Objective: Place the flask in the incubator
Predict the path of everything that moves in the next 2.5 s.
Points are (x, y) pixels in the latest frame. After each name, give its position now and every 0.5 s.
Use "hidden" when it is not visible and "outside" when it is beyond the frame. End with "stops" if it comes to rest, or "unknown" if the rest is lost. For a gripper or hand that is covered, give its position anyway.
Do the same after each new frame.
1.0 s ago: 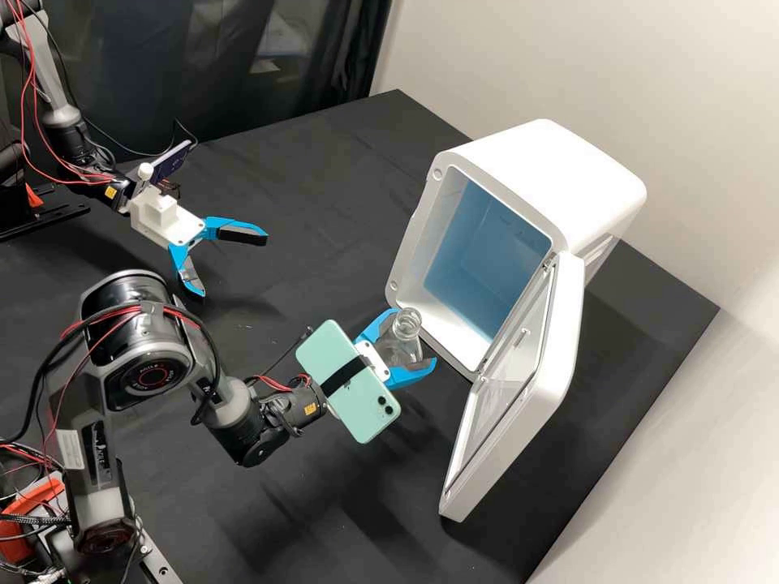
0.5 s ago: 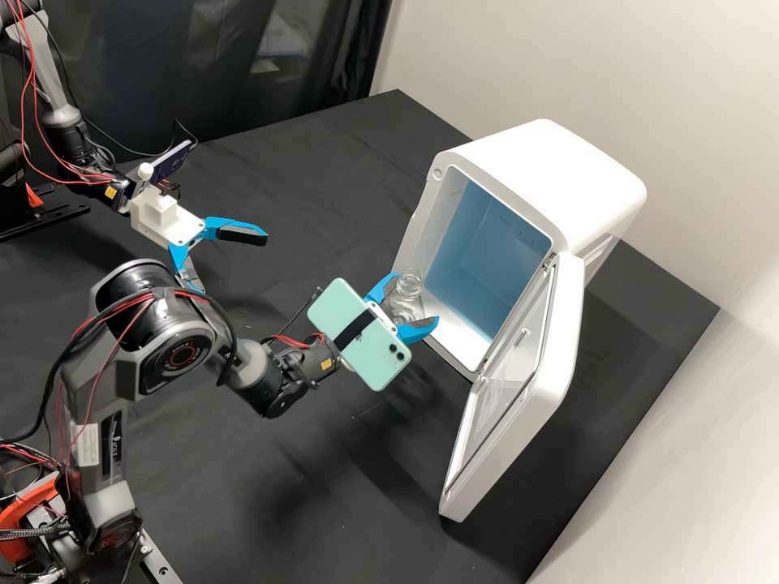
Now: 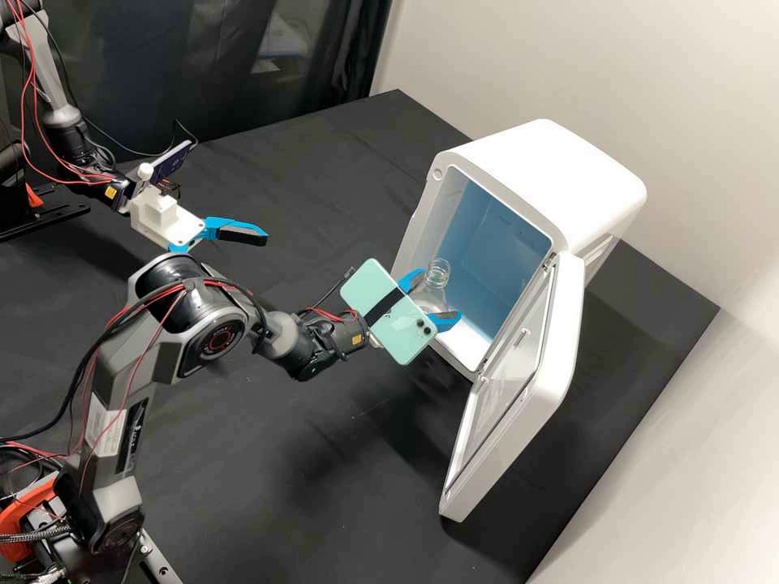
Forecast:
clear glass flask: (430, 292) (439, 292) (447, 292) (455, 293) (459, 296) (461, 297)
robot's right gripper: (438, 319) (453, 302) (466, 312) (473, 315) (471, 317) (468, 324)

